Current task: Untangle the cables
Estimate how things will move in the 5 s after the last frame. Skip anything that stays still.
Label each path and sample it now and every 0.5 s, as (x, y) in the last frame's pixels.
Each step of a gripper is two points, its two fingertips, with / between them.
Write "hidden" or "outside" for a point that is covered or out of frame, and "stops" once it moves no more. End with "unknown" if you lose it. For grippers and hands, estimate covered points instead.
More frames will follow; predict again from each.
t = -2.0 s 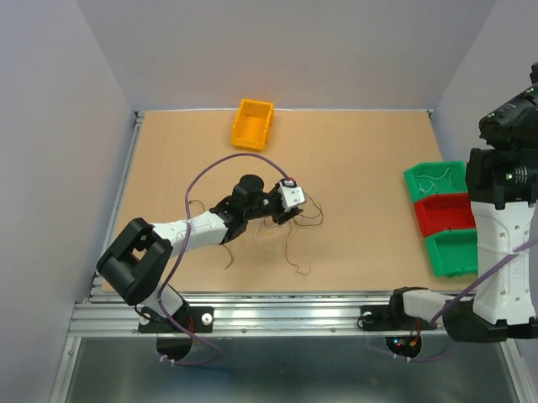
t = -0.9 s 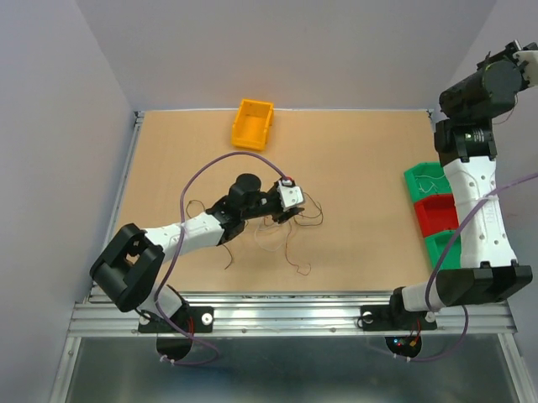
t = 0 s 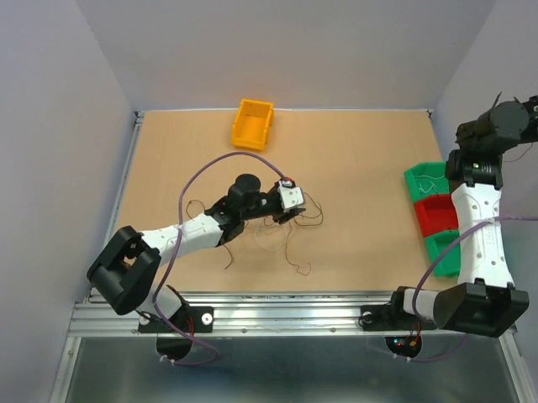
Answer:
thin red cable: (521, 154) (486, 185) (488, 195) hidden hidden hidden (456, 216) stops
robot's left gripper: (301, 193)/(306, 209) (301, 193)/(306, 209) (302, 194)/(307, 210) (304, 195)/(308, 211) (304, 195)/(308, 211) (303, 194)/(308, 211) (299, 190)/(305, 206) (277, 170)/(287, 183) (289, 178)/(297, 191) (299, 193)/(304, 207) (301, 202)/(301, 202)
robot's right gripper: outside (514, 157)/(514, 157) (489, 189)/(489, 189) (478, 224)/(478, 224) (468, 218)/(469, 224) (471, 169)/(477, 195) (345, 167)/(366, 180) (297, 187)/(319, 196) (304, 187)/(321, 196) (324, 177)/(340, 188) (329, 174)/(346, 185)

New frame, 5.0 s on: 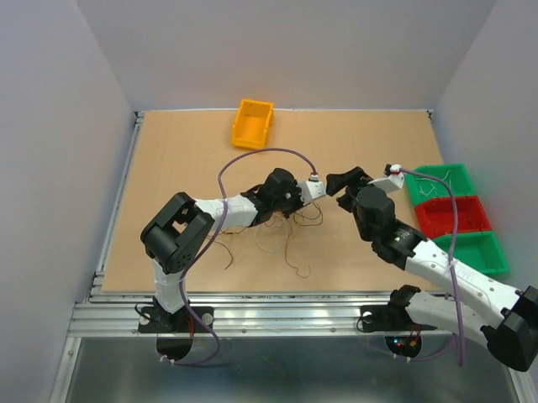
short dark cable: (308, 213) (280, 179) (281, 183) (282, 184) (282, 184) (285, 188) (292, 191) (341, 168) (343, 199) (323, 213) (317, 218)
yellow cable: (279, 214) (274, 180) (274, 185) (274, 186) (274, 187) (277, 191) (283, 197) (306, 204) (300, 202) stops
white cable: (271, 233) (262, 210) (262, 213) (262, 214) (263, 215) (264, 217) stops
reddish-brown cable: (287, 241) (275, 214) (277, 221) (277, 222) (278, 224) (278, 229) stops
robot's left gripper: (301, 202)/(301, 202) (272, 156)/(272, 156) (275, 160)/(275, 160) (277, 161)/(277, 161) (280, 164)/(280, 164) (281, 165)/(281, 165) (279, 163)/(279, 163) (273, 174)/(273, 174) (273, 160)/(286, 176) (305, 188)/(314, 215) (307, 179)/(316, 196)
robot's right gripper: (329, 174)/(346, 185) (307, 196)/(327, 204) (291, 193)/(312, 196) (294, 183)/(311, 187) (290, 186)/(306, 189) (289, 178)/(303, 181) (296, 178)/(296, 178) (393, 150)/(393, 150) (366, 160)/(366, 160) (335, 170)/(335, 170) (328, 173)/(328, 173)

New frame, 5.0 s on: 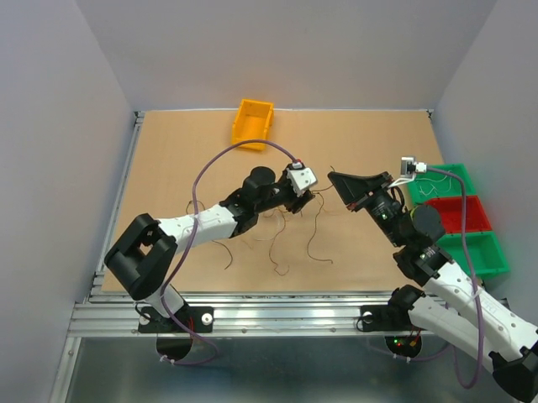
short dark cable: (318, 218) (311, 218) (318, 210) (300, 194) (283, 178) (263, 150) (257, 136) (250, 123) stops
robot's left gripper: (306, 180)/(315, 195) (313, 186)/(320, 210) (319, 192)/(319, 192) (311, 170)/(311, 170) (283, 149)/(283, 149) (251, 108)/(251, 108) (245, 79)/(245, 79) (230, 104)/(230, 104) (244, 118)/(244, 118) (244, 118)/(253, 124) (236, 102)/(254, 113)
robot's right gripper: (328, 173)/(328, 173) (334, 172)/(334, 172) (335, 172)/(335, 172) (370, 182)/(370, 182) (330, 184)/(330, 184) (302, 183)/(311, 185) (318, 173)/(328, 176) (318, 176)/(327, 178) (318, 177)/(328, 179) (309, 179)/(326, 181) (285, 199)/(301, 199)

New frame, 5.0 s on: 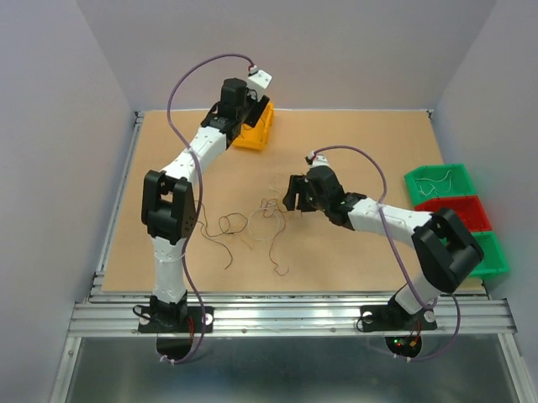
long dark cable: (218, 228) (220, 227) (252, 225) (285, 224) (289, 222) (287, 217) (283, 210) (273, 206) (262, 202) (256, 200) (266, 197)
yellow cable: (298, 201) (300, 201) (316, 191) (332, 182) (353, 177) (363, 176) (328, 175) (310, 165) (292, 154) (273, 166) (278, 168)
white cable: (264, 222) (266, 221) (300, 215) (333, 208) (339, 205) stops
reddish-brown cable: (277, 232) (278, 232) (296, 230) (315, 229) stops
robot's left gripper: (237, 103)/(254, 113) (237, 126)/(255, 136) (265, 137)/(281, 148) (306, 166)/(318, 187) (326, 180)/(336, 195) (324, 181)/(324, 181) (305, 163)/(305, 163) (298, 165)/(298, 165) (266, 137)/(266, 137) (264, 139)/(264, 139) (272, 140)/(272, 140)
robot's right gripper: (284, 200)/(300, 199) (289, 188)/(289, 188) (354, 154)/(354, 154) (342, 163)/(342, 163) (364, 163)/(364, 163) (389, 164)/(389, 164) (329, 174)/(340, 173) (297, 191)/(311, 185) (291, 193)/(304, 185) (283, 197)/(294, 188) (263, 218)/(275, 205)

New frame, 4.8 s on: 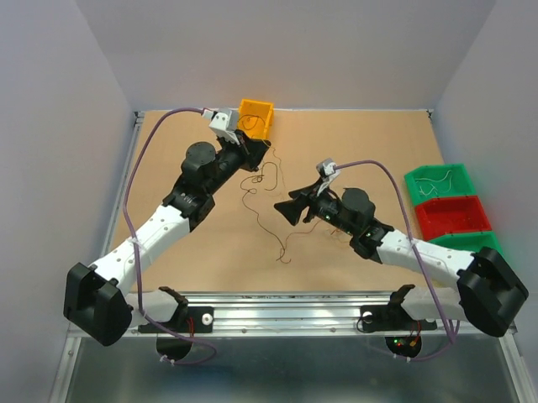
long dark cable: (262, 200) (271, 195) (279, 195) (280, 203) (273, 210) (271, 224) (274, 234) stops
yellow cable: (278, 170) (278, 166) (281, 170) (282, 162) (253, 127) (224, 123) (267, 165) (289, 178) (300, 195) (303, 199) (304, 200)
robot's left gripper: (269, 141)/(269, 141) (280, 139)/(280, 139) (298, 126)/(298, 126) (315, 139)/(315, 139) outside (239, 67)/(239, 67) (266, 129)/(266, 129) (287, 150)/(287, 150) (304, 165)/(304, 165) (313, 175)/(313, 175) (318, 185)/(318, 185)
robot's right gripper: (273, 205)/(285, 194) (258, 222)/(271, 208) (259, 207)/(278, 188) (273, 190)/(273, 190) (249, 223)/(249, 223) (253, 213)/(272, 194) (264, 215)/(286, 194) (283, 202)/(308, 185) (278, 198)/(304, 183) (284, 194)/(293, 189) (290, 189)/(290, 189)

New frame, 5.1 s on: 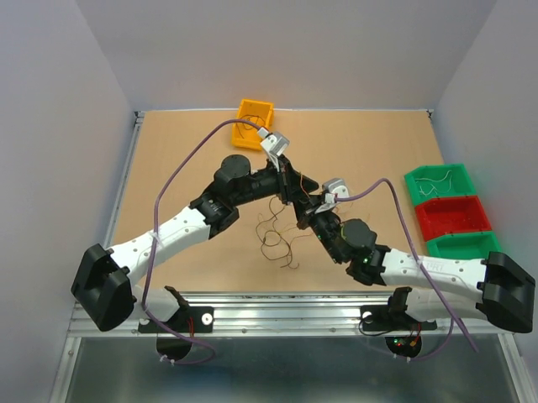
yellow cable: (304, 200) (346, 189) (417, 192) (443, 208) (460, 224) (468, 232) (467, 232) (454, 219) (441, 208) (441, 226) (441, 242)
row of green and red bins: (455, 221) (455, 221) (455, 221) (455, 221) (455, 221) (455, 221) (455, 221) (455, 221) (455, 221) (460, 228) (464, 233)
robot's left gripper: (317, 183)/(317, 184) (287, 160)/(305, 174) (292, 166)/(306, 186) (296, 174)/(308, 194) (299, 181)/(310, 199) (302, 183)/(312, 201) (304, 185)/(314, 204) (306, 187)/(315, 206) stops
robot's right gripper: (290, 189)/(290, 189) (331, 178)/(331, 178) (429, 184)/(429, 184) (464, 205)/(464, 205) (493, 227)/(493, 227) (488, 232)/(488, 232) (483, 238)/(483, 238) (481, 227)/(481, 227) (470, 226)/(470, 226) (487, 244)/(487, 244) (466, 268)/(466, 268)

